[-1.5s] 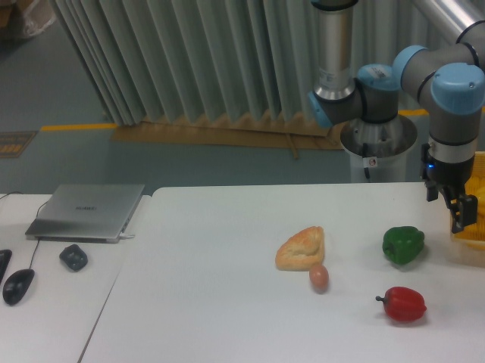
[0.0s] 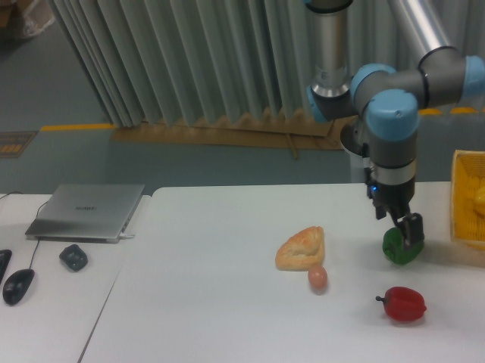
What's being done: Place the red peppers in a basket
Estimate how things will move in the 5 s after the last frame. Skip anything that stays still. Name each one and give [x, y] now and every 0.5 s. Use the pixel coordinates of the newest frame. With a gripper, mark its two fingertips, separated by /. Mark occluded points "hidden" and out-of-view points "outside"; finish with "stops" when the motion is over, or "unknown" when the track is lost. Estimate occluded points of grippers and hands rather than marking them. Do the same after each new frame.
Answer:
red bell pepper: [404, 304] [404, 304] [404, 304] [404, 304] [404, 304] [407, 295] [417, 258] [448, 234] [469, 219] hidden hidden
gripper: [407, 245]/[382, 218] [411, 270]/[383, 244] [420, 301]/[398, 269] [422, 312]/[400, 279] [418, 317]/[397, 286] [414, 306]/[401, 288] [421, 262]/[406, 245] [441, 244]/[428, 226] outside/[480, 200] outside outside

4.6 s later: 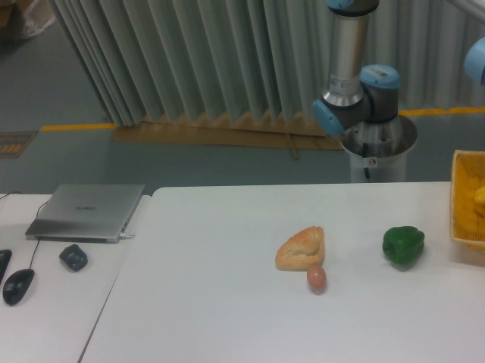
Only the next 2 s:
gripper: outside outside outside [482, 232]/[464, 200] [442, 243]/[423, 213]

